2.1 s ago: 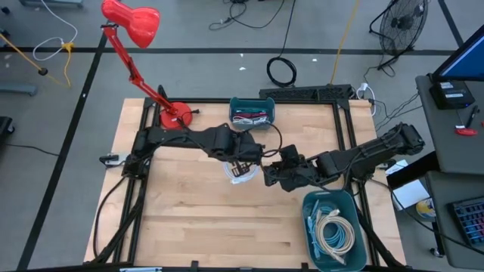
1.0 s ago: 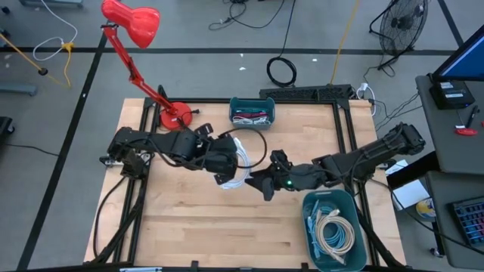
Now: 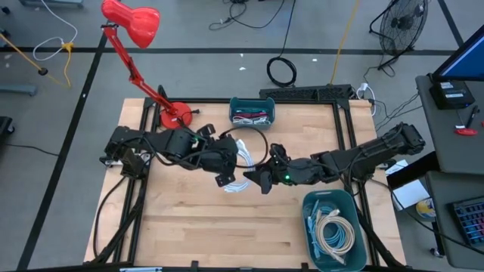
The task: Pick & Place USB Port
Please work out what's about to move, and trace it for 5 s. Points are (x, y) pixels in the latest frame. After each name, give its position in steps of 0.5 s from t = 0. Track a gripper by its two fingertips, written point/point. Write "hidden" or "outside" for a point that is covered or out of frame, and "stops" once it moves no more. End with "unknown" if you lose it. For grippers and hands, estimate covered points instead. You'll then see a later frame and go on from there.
coiled white cable: (237, 165) (244, 159) (251, 158) (257, 157) (262, 156) (267, 155) (285, 178) (318, 214) (333, 230) (334, 232) (334, 233)
robot's left gripper: (229, 152)/(230, 154) (233, 148)/(234, 150) (237, 153)/(238, 155) (251, 160)/(252, 160) (251, 161)/(252, 161) (249, 163)/(251, 165) (216, 133)/(219, 137) (220, 135)/(222, 138) (220, 135)/(222, 137) (221, 137)/(223, 139) (222, 141)/(223, 143)
robot's right gripper: (244, 172)/(249, 167) (251, 159)/(256, 156) (258, 156)/(262, 153) (264, 154)/(269, 151) (265, 148)/(268, 146) (275, 143)/(276, 142) (283, 170)/(284, 169) (335, 205)/(336, 205) (342, 234)/(343, 233) (347, 237)/(348, 237) (353, 229)/(354, 229)

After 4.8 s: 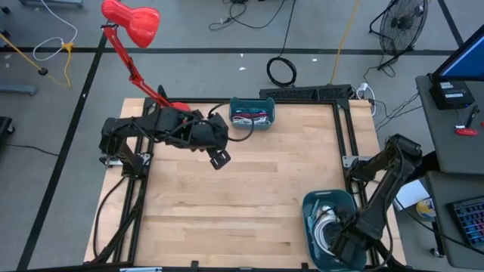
robot's left gripper: (222, 140)/(223, 142) (221, 141)/(223, 143) (221, 141)/(223, 143) (222, 141)/(223, 143) (227, 148)/(228, 150) (229, 143)/(230, 145) (238, 143)/(239, 145) (258, 129)/(259, 130) (261, 122)/(263, 123) stops
robot's right gripper: (352, 230)/(353, 229) (354, 230)/(355, 230) (357, 231)/(358, 231) (353, 231)/(358, 229) (351, 231)/(359, 228) (338, 219)/(344, 217) (304, 189)/(308, 187) (308, 160)/(309, 157) (318, 144)/(318, 144) (306, 165)/(306, 165) (307, 181)/(307, 181)

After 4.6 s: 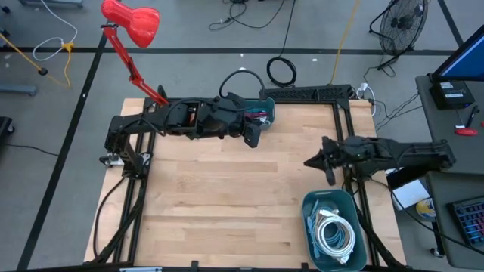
robot's right gripper: (305, 163)/(305, 163) (307, 182)/(307, 182) (317, 190)/(317, 190) (322, 193)/(322, 193) (327, 193)/(327, 193) (336, 198)/(336, 198) (327, 184)/(327, 184) (313, 170)/(313, 170) (315, 172)/(315, 172) (305, 168)/(305, 168) (303, 170)/(303, 170)

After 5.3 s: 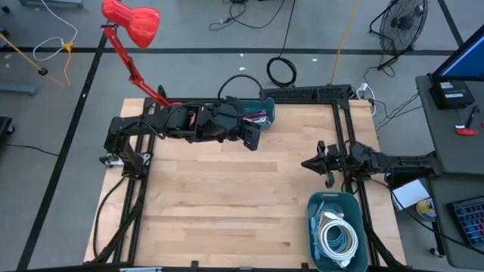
robot's left gripper: (259, 124)/(261, 125) (259, 122)/(260, 123) (260, 120)/(262, 122) (264, 122)/(265, 123) (274, 146)/(274, 147) (269, 169)/(269, 169) (235, 165)/(235, 165) (206, 163)/(206, 163) (195, 158)/(195, 158) (190, 159)/(190, 159) (188, 156)/(188, 156)

